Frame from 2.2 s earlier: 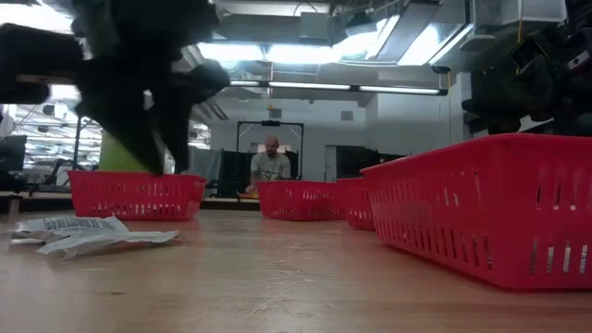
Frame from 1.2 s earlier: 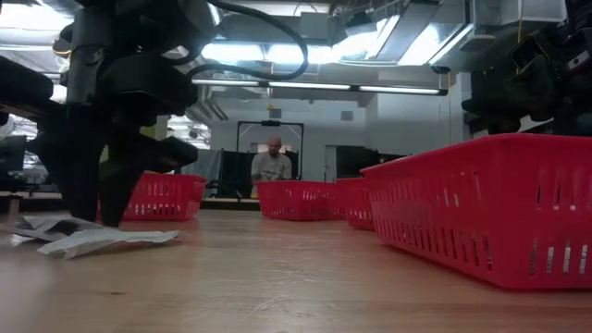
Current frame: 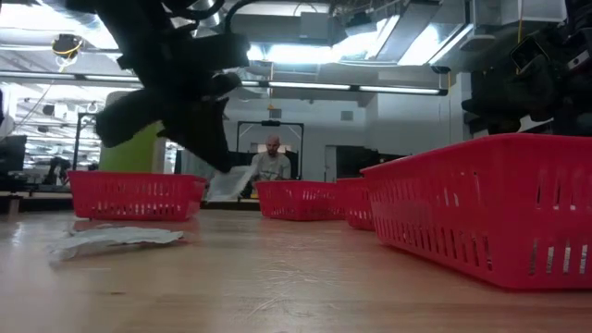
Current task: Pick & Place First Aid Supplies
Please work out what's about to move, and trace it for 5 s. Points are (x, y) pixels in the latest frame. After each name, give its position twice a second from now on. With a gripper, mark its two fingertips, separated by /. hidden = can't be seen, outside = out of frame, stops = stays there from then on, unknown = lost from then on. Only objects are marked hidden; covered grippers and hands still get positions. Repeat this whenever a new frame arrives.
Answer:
white printed packet: (229, 183) hidden hidden hidden (278, 58) (274, 143) (241, 143) (204, 145) (175, 152) hidden hidden
robot's left gripper: (226, 169)/(226, 169) (266, 135)/(266, 135) outside outside (280, 11)/(280, 11) (275, 153)/(275, 153) (240, 134)/(240, 134) (180, 138)/(180, 139) (170, 140)/(170, 140) (171, 141)/(168, 143) (189, 121)/(181, 119)

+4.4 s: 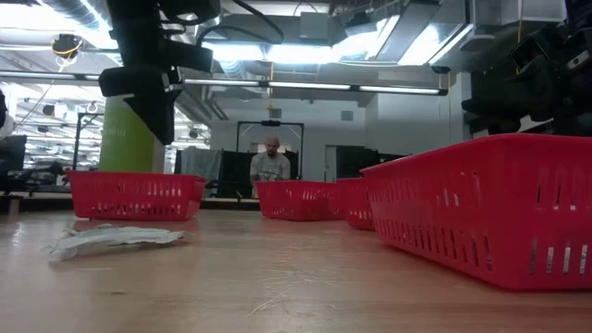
small thin white packet: (102, 231) (102, 231) (102, 231) (102, 231) (102, 231) (102, 231) (120, 233) (136, 233) (132, 184) (153, 136) (177, 105)
robot's left gripper: (169, 140)/(167, 143) (189, 130)/(182, 129) (149, 98)/(131, 93) (125, 90)/(105, 84) (102, 156)/(80, 154) (112, 214)/(90, 215) (136, 251)/(116, 253) (123, 251)/(122, 251) (133, 189)/(133, 189) (148, 110)/(148, 110) (180, 105)/(179, 105)

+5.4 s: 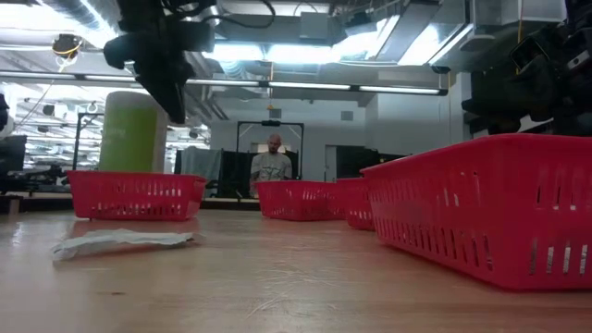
long crinkled white packet: (121, 241) (121, 241) (121, 241) (121, 241) (121, 241) (121, 241) (121, 241) (121, 241) (115, 253) (136, 246) (238, 232)
robot's left gripper: (181, 121)/(181, 121) (182, 123)/(181, 123) (181, 123)/(181, 123) (182, 123)/(179, 123) (182, 118)/(177, 115) (194, 91)/(184, 86) (190, 151)/(174, 150) (186, 225)/(162, 226) (180, 270)/(153, 268) (173, 266)/(173, 266) (266, 233)/(266, 233)

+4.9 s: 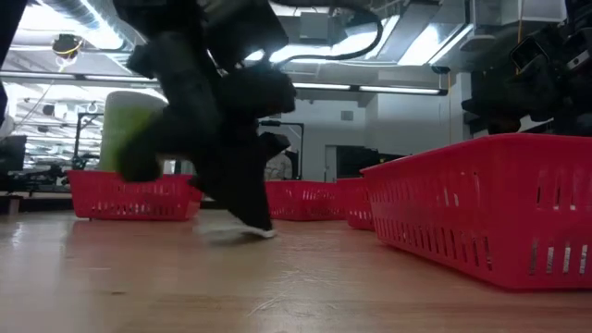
long crinkled white packet: (235, 232) (248, 230) (248, 230) (257, 229) (258, 225) (250, 231) (250, 231) (257, 231) (264, 231) (299, 183) (339, 141)
robot's left gripper: (258, 237)/(258, 237) (275, 208)/(272, 209) (263, 211)/(246, 216) (260, 234)/(251, 237) (255, 233)/(253, 234) (277, 193)/(263, 194) (277, 200)/(265, 201) (277, 235)/(265, 240) (269, 238)/(269, 238) (300, 181)/(300, 181) (344, 89)/(344, 89)

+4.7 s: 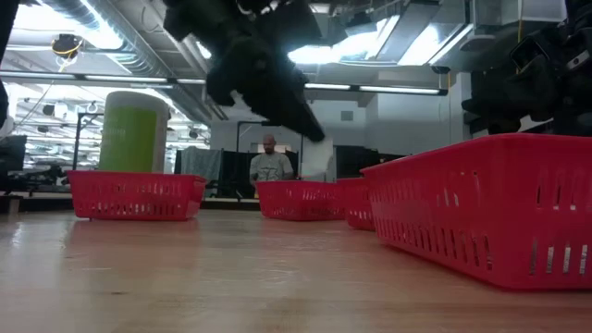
long crinkled white packet: (316, 159) (355, 130) (393, 100) (385, 140) hidden hidden hidden hidden hidden hidden hidden
robot's left gripper: (318, 139)/(318, 139) (365, 59)/(365, 59) (387, 78)/(387, 78) (383, 116)/(383, 117) (381, 112)/(382, 120) (390, 104)/(390, 112) (341, 94)/(340, 93) (232, 88)/(228, 83) (185, 101)/(179, 95) (167, 108)/(159, 104) (156, 94)/(148, 90)

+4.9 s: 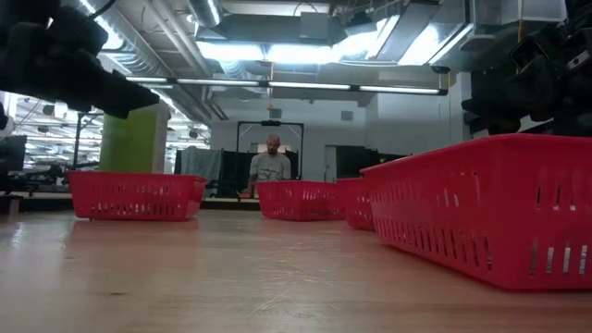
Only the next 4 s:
robot's left gripper: (157, 99)/(148, 94) (152, 87)/(143, 84) (164, 102)/(159, 100) (165, 136)/(160, 134) stops

